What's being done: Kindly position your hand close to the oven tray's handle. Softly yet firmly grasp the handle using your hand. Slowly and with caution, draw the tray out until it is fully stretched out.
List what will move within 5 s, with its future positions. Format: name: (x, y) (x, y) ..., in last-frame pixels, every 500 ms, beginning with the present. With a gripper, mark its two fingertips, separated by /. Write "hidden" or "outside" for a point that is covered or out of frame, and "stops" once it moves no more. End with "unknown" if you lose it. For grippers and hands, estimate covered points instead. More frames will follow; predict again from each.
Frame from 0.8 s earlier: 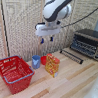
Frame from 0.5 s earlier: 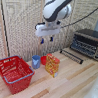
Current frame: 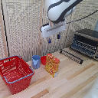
gripper: (59, 38)/(51, 42) (66, 37)/(59, 41) (70, 37)/(62, 42) (69, 41)/(63, 46) (74, 41)/(68, 48) (81, 43)/(76, 49) (88, 43)/(83, 48) (93, 43)/(87, 48) (92, 45)/(87, 49) (91, 46)/(89, 48) (91, 46)/(90, 47)

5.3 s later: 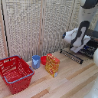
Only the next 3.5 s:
black oven tray: (88, 45) (87, 45) (86, 45) (86, 45) (85, 45) stops
gripper: (89, 47)/(89, 47) (87, 47)/(87, 47) (86, 48)/(86, 48) (85, 48)/(84, 48) (84, 47)/(83, 48) (83, 47)/(83, 48) stops

